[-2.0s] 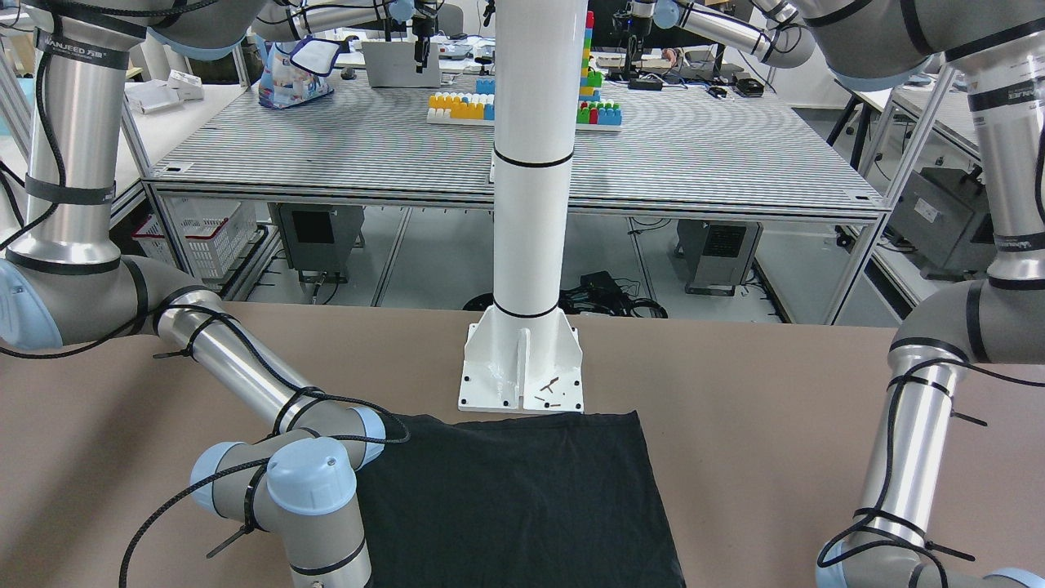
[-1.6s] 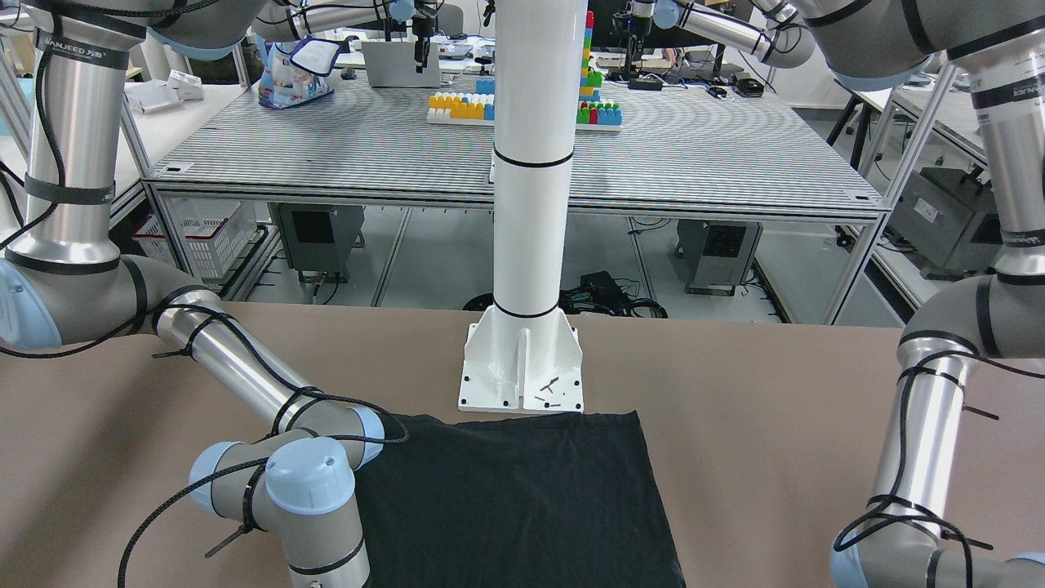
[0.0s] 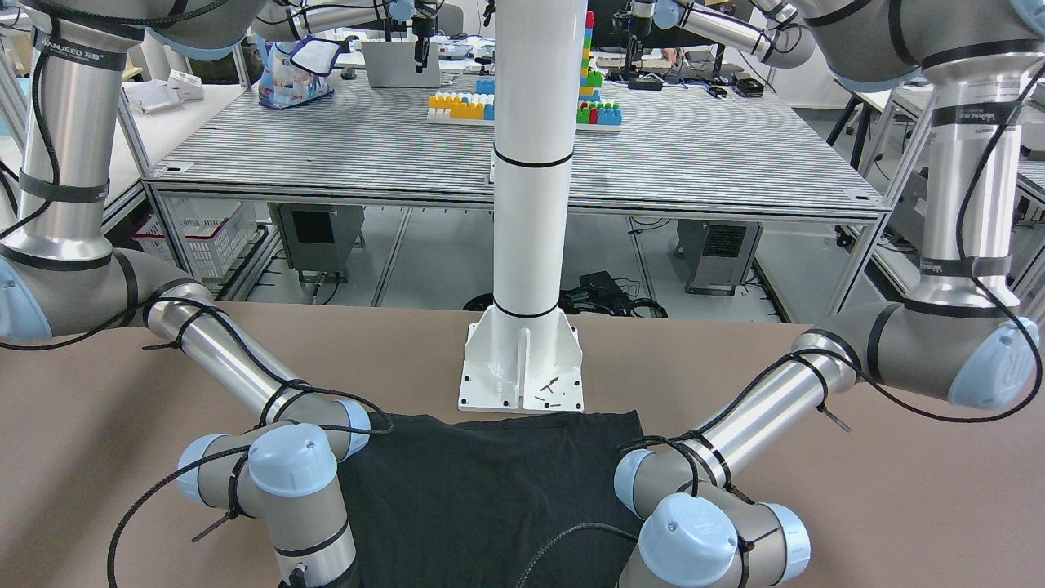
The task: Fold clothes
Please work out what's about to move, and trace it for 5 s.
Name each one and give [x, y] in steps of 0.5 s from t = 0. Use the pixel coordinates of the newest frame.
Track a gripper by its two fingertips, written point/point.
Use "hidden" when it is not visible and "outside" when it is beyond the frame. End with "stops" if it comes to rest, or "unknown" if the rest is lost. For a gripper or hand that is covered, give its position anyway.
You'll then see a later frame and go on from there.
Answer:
left gripper: outside outside [359, 523]/[408, 537] [350, 490]/[391, 500] [339, 451]/[371, 457] [328, 412]/[351, 414] [339, 413]/[352, 413] [349, 411]/[355, 411] [358, 405]/[364, 405] stops
right gripper: outside outside [588, 544]/[647, 552] [585, 527]/[643, 535] [583, 508]/[638, 515] [580, 489]/[634, 495] [586, 487]/[639, 492] [595, 474]/[644, 478] [608, 435]/[647, 438] [619, 410]/[647, 414] [627, 408]/[643, 410]

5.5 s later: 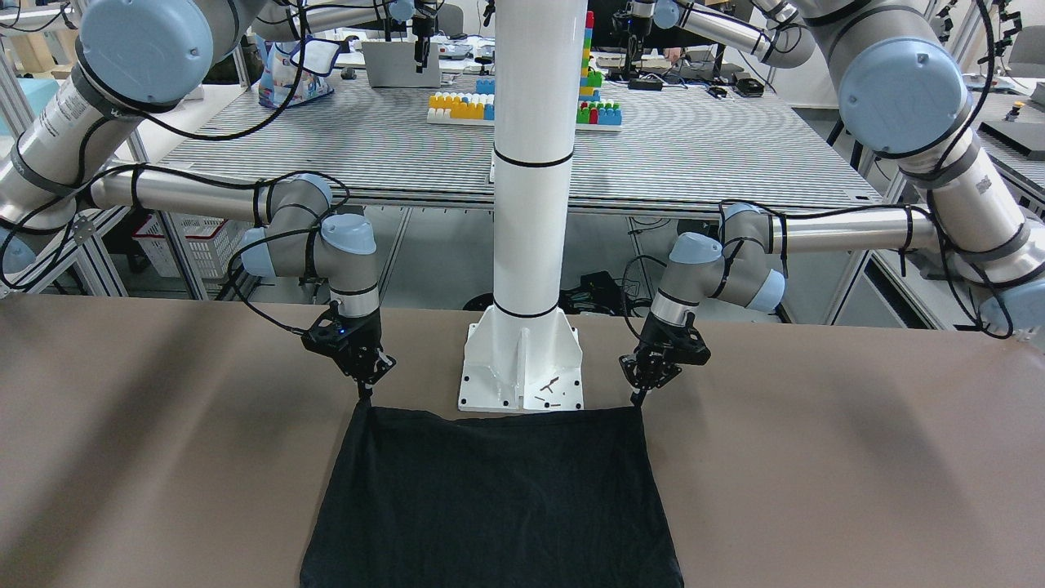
black cloth garment: [495, 505] [504, 498] [503, 498] [485, 524] [465, 554] [454, 570] hidden hidden hidden hidden hidden
left gripper: [363, 402]/[369, 402] [384, 359]/[390, 359] [384, 358]/[390, 358] outside outside outside outside outside outside outside outside
right gripper: [635, 405]/[640, 407] [662, 405]/[667, 407] [650, 405]/[655, 407] [676, 469]/[681, 470] [708, 543]/[714, 545] [725, 583]/[731, 585] outside outside outside outside outside

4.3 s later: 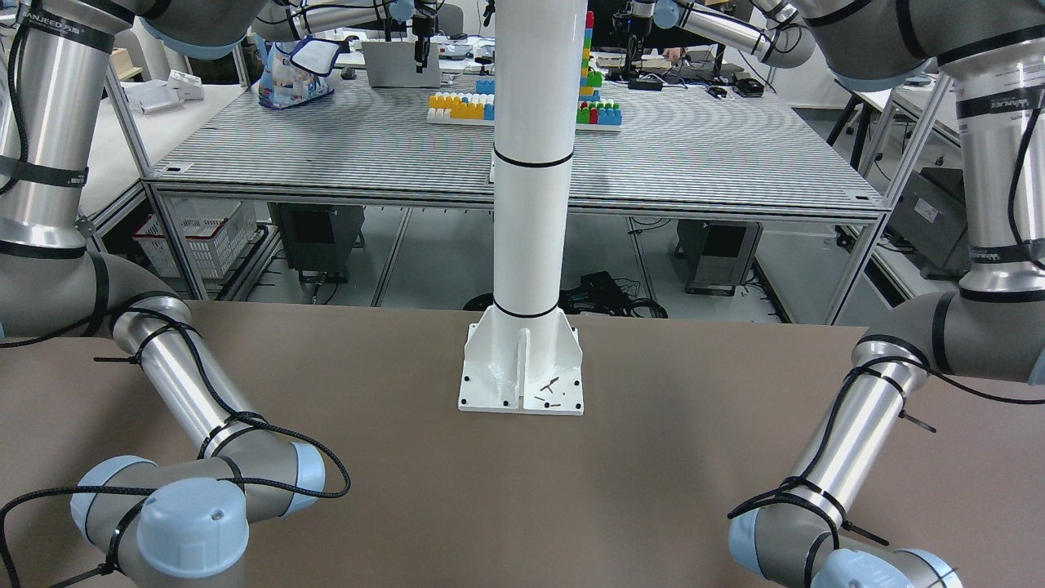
left gripper: outside outside outside outside [289, 585]/[297, 583] [333, 497]/[343, 498] [380, 404]/[391, 407] [406, 352]/[421, 359] [389, 392]/[411, 405] [379, 400]/[408, 414] [369, 404]/[406, 419]
right gripper: outside outside outside outside outside outside outside outside [651, 583]/[674, 586] [645, 581]/[664, 584] [638, 578]/[652, 581]

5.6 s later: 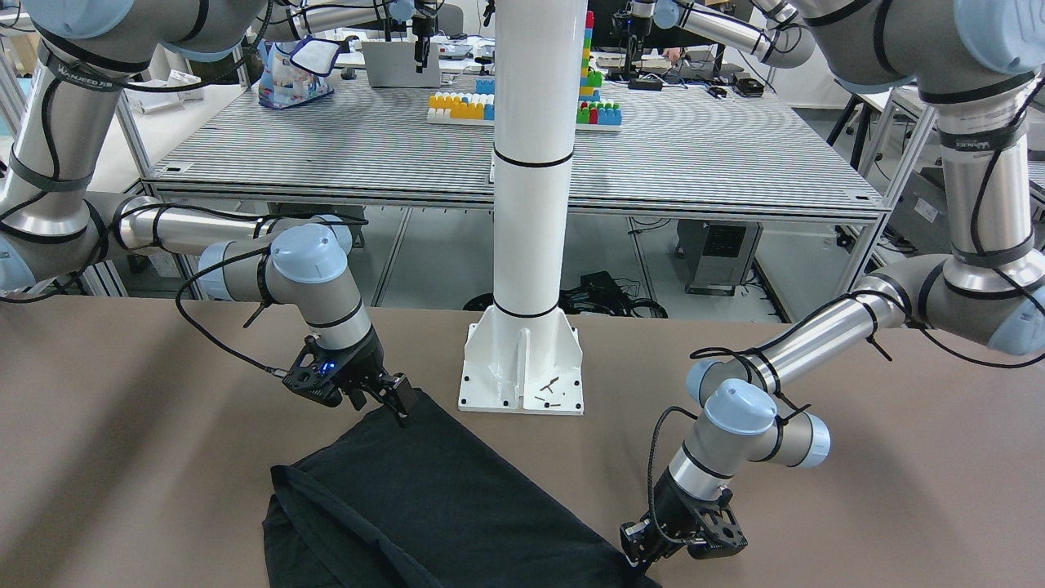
black cloth garment: [428, 516] [447, 519] [467, 522] [484, 533] [502, 543] [503, 544] [503, 544] [503, 544] [502, 544] stops
left gripper: [358, 408]/[403, 425] [358, 408]/[403, 426] [358, 409]/[403, 427] [357, 422]/[403, 439] [356, 434]/[403, 450] [377, 466]/[423, 469] [410, 486]/[443, 479] [425, 489]/[453, 484] [438, 491]/[460, 488] [427, 486]/[440, 484] [418, 482]/[424, 480]

